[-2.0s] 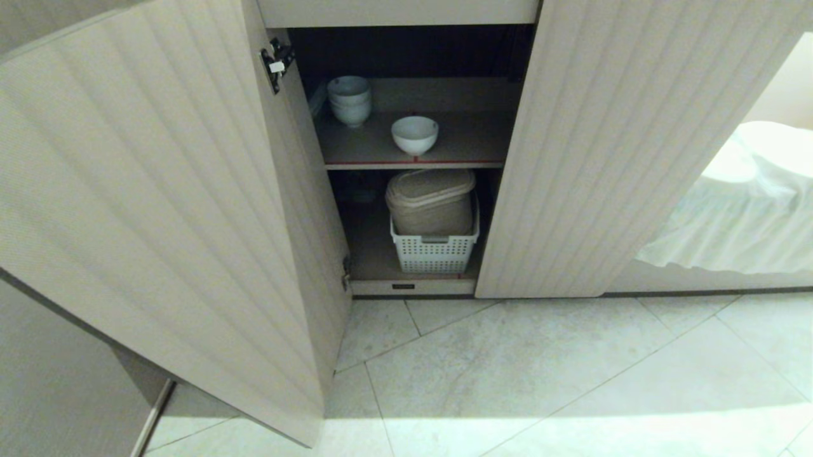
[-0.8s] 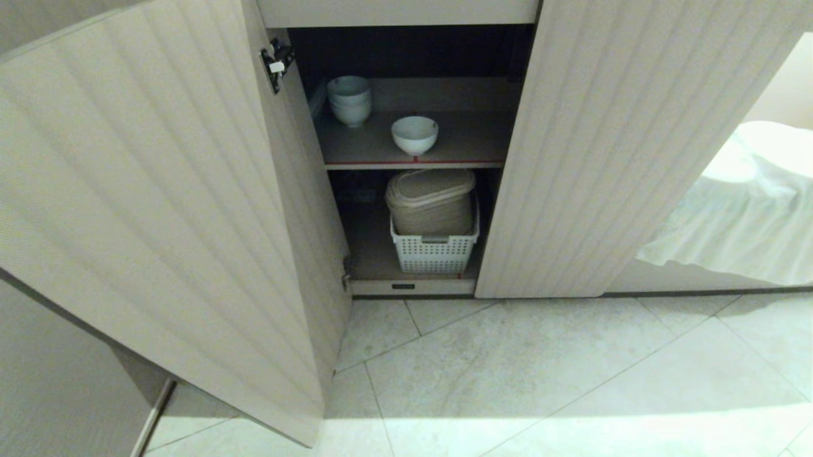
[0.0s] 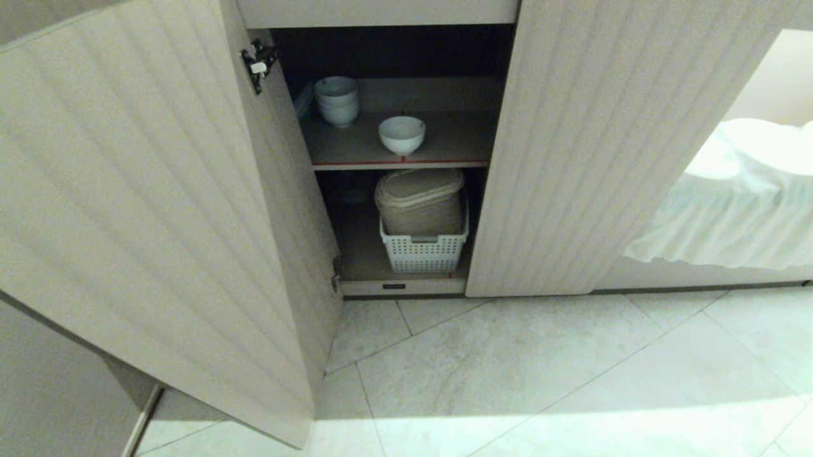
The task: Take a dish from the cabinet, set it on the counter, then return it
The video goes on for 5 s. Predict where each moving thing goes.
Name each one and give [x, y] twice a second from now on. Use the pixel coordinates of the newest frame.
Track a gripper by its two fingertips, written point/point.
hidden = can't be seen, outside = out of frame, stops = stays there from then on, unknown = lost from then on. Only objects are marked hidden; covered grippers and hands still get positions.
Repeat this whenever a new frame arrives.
white bowl: [401, 135] [361, 135] [332, 136] [304, 137] [278, 140] [270, 154] [262, 168] [249, 190] [230, 221] [222, 234] [222, 234]

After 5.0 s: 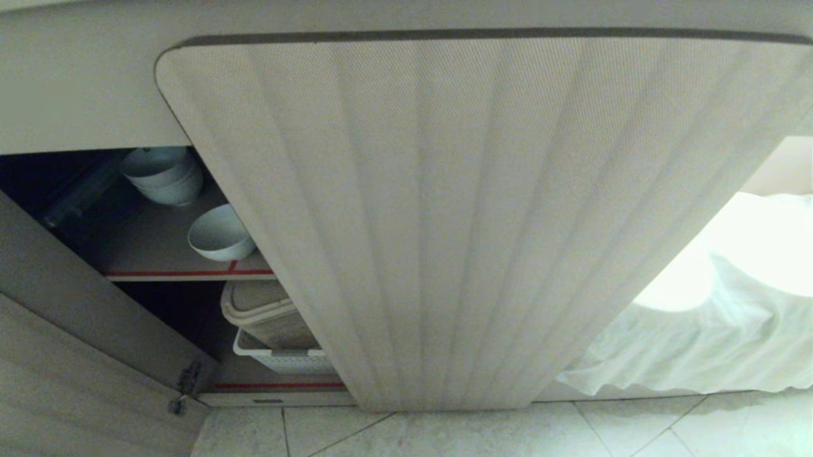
robot's left gripper: outside outside outside outside outside outside [120, 417]/[122, 416] [140, 396]/[142, 395] [161, 355]/[163, 354] [173, 329]/[175, 328] [181, 307]/[183, 306]

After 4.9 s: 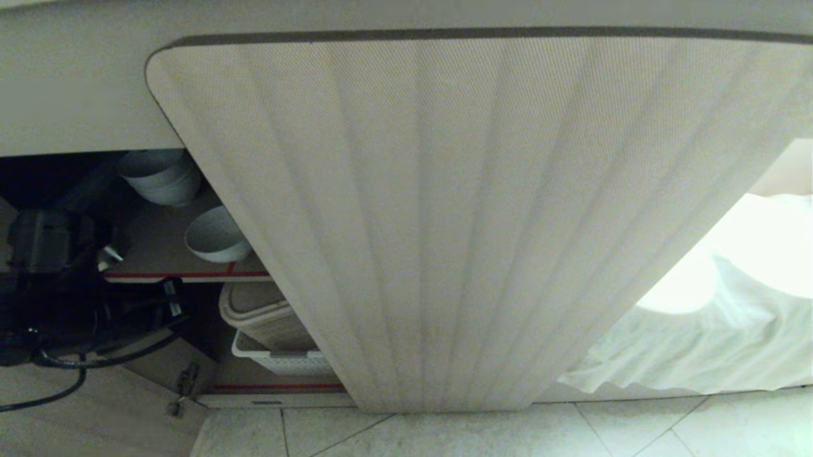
robot's left gripper: [180, 307]/[182, 306] [183, 306]/[185, 304] [187, 292]/[188, 291] [193, 281]/[195, 280] [193, 273]/[195, 272] [185, 277]/[203, 264] [172, 280]/[214, 252] [164, 280]/[214, 245] [158, 275]/[211, 239] [160, 273]/[214, 236] [167, 268]/[217, 230]

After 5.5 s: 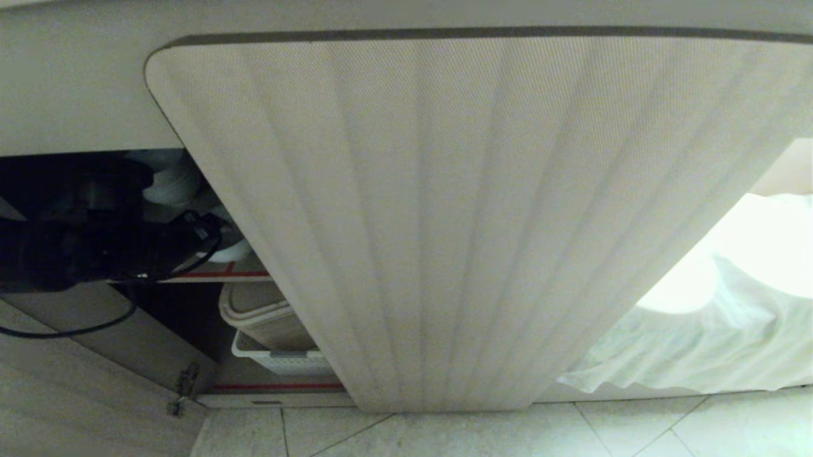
white bowl: [222, 234] [222, 234] [222, 234] [222, 234] [222, 234] [222, 234] [222, 234] [230, 223] [232, 220] [226, 226] [222, 236]
robot's left gripper: [171, 263]/[220, 225] [174, 264]/[223, 227] [177, 266]/[226, 230] [173, 265]/[223, 228] [171, 258]/[221, 222] [175, 258]/[224, 223] [177, 257]/[225, 222] [192, 241]/[211, 227] [199, 235]/[202, 233] [197, 241]/[200, 239] [191, 250]/[194, 248]

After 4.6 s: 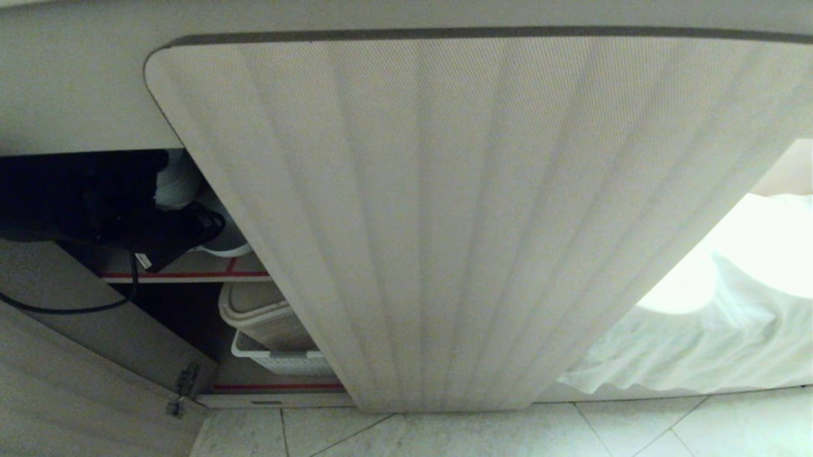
white bowl: [225, 227] [222, 238] [217, 251] [215, 268] [222, 303] [219, 345] [205, 393] [198, 419] [195, 432] [193, 442] [196, 447]
robot's left gripper: [196, 243]/[199, 241] [190, 253]/[193, 251] [183, 269]/[186, 266] [174, 283]/[178, 281] [183, 320]/[187, 317] [178, 357]/[182, 354] [157, 405]/[161, 402] [150, 435]/[155, 433] [147, 446]/[153, 444] [145, 456]/[150, 455] outside

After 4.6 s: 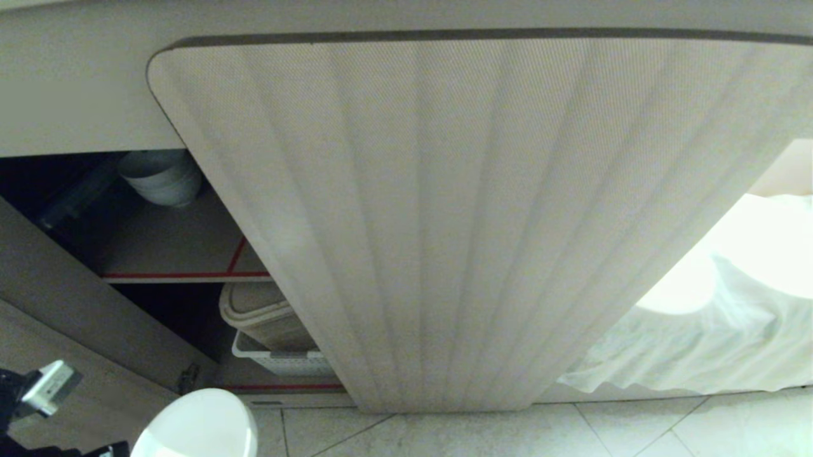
white bowl: [193, 444] [196, 448] [200, 451] [202, 453] stops
robot's left gripper: outside/[153, 455] outside outside outside outside stops

